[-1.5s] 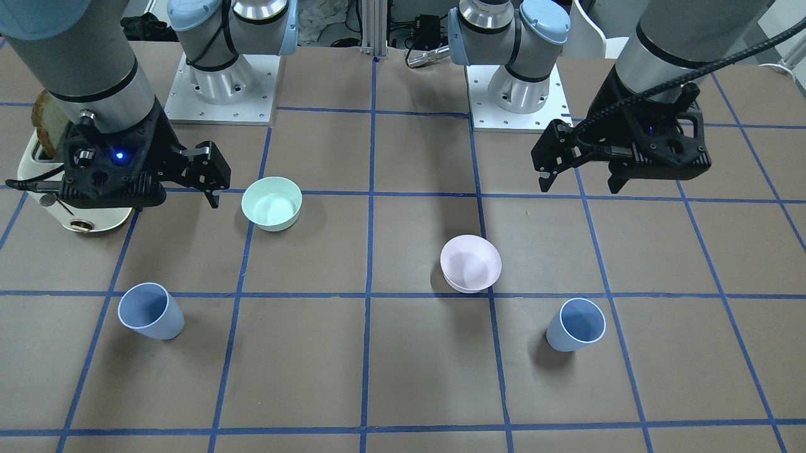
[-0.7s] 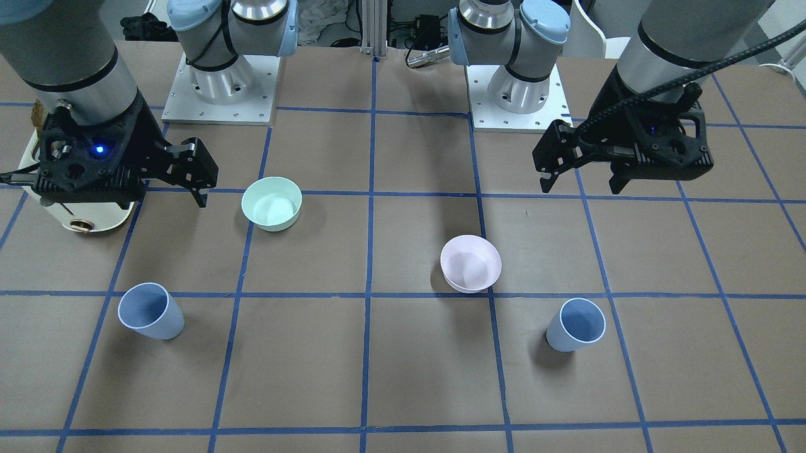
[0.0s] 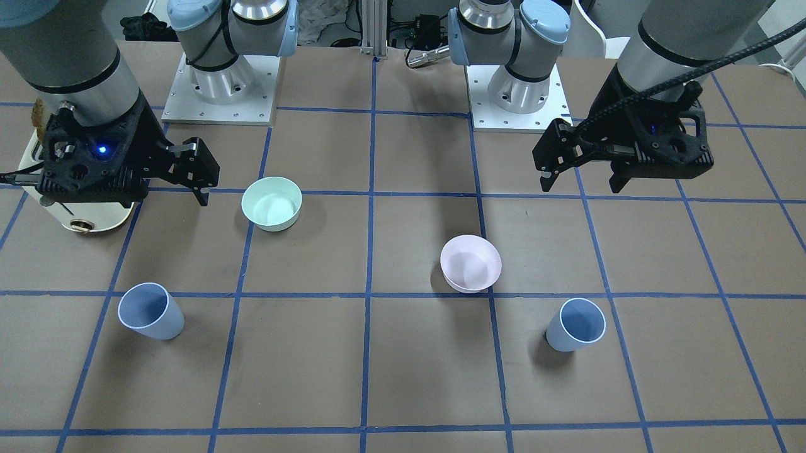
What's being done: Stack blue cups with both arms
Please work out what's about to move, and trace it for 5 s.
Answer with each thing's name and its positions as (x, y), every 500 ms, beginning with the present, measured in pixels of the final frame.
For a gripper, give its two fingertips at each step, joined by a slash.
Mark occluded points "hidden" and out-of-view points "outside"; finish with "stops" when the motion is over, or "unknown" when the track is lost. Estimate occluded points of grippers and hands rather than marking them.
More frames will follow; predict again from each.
blue cup: (576, 325) (576, 325) (576, 325) (576, 325) (576, 325) (576, 325) (576, 325) (576, 325) (576, 325) (532, 328) (479, 333)
robot's left gripper: (616, 184)/(549, 184) (617, 184)/(550, 184) (617, 184)/(550, 184) (617, 184)/(550, 184) (620, 185)/(553, 186) (632, 226)/(566, 228) (624, 317)/(564, 321) (594, 314)/(543, 318) (580, 313)/(551, 316) (564, 318)/(561, 319) (506, 317)/(503, 317)
robot's right gripper: (204, 202)/(134, 203) (204, 202)/(135, 203) (205, 202)/(136, 204) (205, 203)/(136, 204) (205, 204)/(136, 205) (205, 204)/(136, 205) (208, 204)/(141, 205) (204, 213)/(139, 214) (169, 248)/(107, 244) (155, 288)/(100, 281) (151, 306)/(100, 298)

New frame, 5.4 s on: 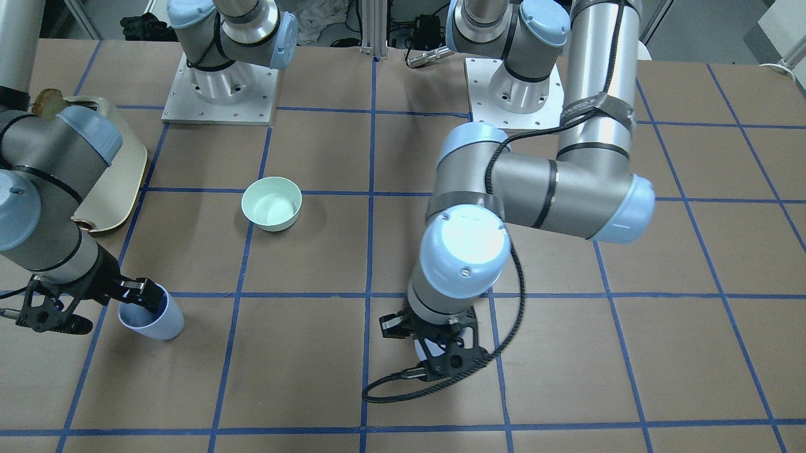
blue cup: (151, 311) (150, 305) (149, 300) (177, 291) (220, 281) (262, 276) (300, 279) (339, 283) (362, 286) stops
blue cup: (436, 336) (406, 319) (376, 302) (366, 296) stops
robot's left gripper: (432, 321)/(430, 322) (364, 294)/(361, 295) (359, 281)/(357, 282) (370, 277)/(351, 282) (450, 282)/(394, 292) (534, 228)/(468, 232) (560, 206)/(495, 210) (570, 186)/(505, 191) stops
robot's right gripper: (156, 307)/(108, 299) (148, 309)/(133, 308) (132, 302)/(130, 302) (139, 297)/(137, 297) (166, 283)/(163, 283) (267, 263)/(265, 263) (331, 263)/(328, 263) (337, 274)/(335, 273) (340, 280)/(337, 280) (346, 279)/(343, 278) (345, 287)/(321, 282)

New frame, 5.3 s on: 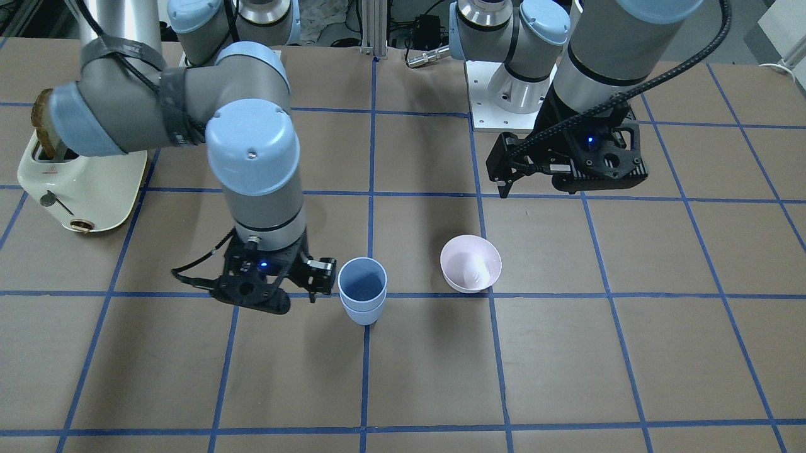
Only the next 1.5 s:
robot's right gripper: (313, 296)/(269, 286) (220, 251)/(159, 239) (220, 186)/(155, 184) (206, 179)/(138, 179)

